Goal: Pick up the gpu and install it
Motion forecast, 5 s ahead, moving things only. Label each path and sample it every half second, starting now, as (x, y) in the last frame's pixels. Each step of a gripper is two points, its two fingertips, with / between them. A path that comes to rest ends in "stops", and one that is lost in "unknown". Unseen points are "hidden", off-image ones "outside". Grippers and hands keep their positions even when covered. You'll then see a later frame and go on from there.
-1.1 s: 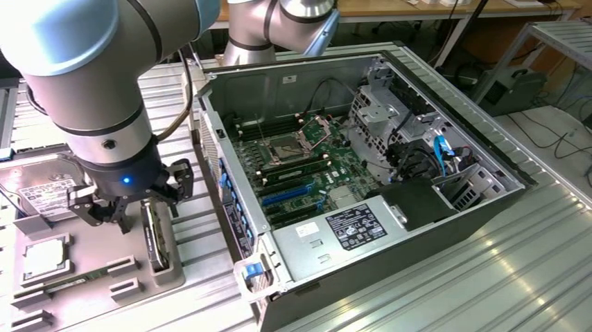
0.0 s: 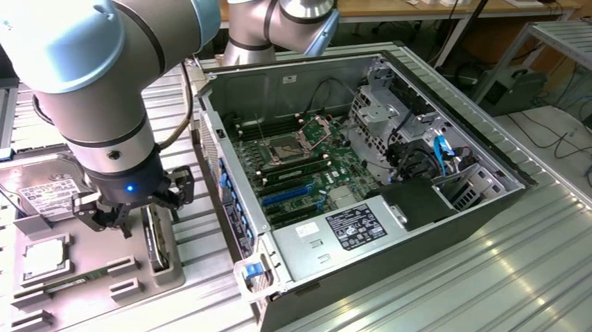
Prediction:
gripper: (173, 218)/(131, 232) (173, 218)/(131, 232) (169, 220)/(136, 231) (165, 222)/(141, 230) (164, 223)/(142, 230) (161, 224)/(145, 229) stops

